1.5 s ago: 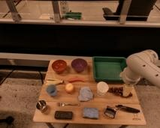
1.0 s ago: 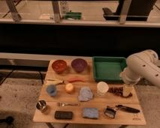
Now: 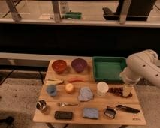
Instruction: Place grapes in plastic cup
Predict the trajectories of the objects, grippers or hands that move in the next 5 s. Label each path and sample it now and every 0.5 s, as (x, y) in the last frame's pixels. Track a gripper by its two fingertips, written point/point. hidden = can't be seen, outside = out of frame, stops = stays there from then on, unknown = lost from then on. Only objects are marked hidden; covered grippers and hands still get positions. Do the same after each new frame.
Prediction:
robot's right gripper: (125, 94)/(120, 75) (125, 94)/(120, 75) (126, 95)/(121, 77) (127, 95)/(122, 77) (126, 96)/(122, 78) (125, 97)/(121, 80) (125, 99)/(120, 82) (125, 99)/(120, 82) (126, 100)/(120, 84) (128, 102)/(122, 85) (128, 102)/(122, 86)

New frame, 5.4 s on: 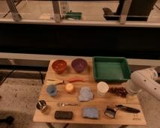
robot's right gripper: (128, 101)/(122, 84) (128, 99)/(122, 83) (128, 98)/(123, 82) (127, 98)/(121, 82) (128, 99)/(122, 84) (128, 101)/(122, 86) (129, 101)/(123, 87) (130, 102)/(124, 87) (130, 102)/(123, 87) (128, 97)/(125, 91) (127, 94)/(126, 93)

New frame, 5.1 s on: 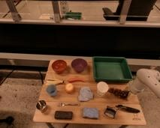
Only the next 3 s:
bunch of dark red grapes: (120, 93) (123, 94) (130, 92) (130, 91) (130, 89) (131, 86) (123, 83)
robot's right gripper: (127, 94)/(126, 93) (131, 92)/(130, 91) (136, 91)/(136, 90) (134, 90)/(134, 89) (134, 89)/(133, 87) (135, 85)/(135, 83) (128, 82)/(127, 81)

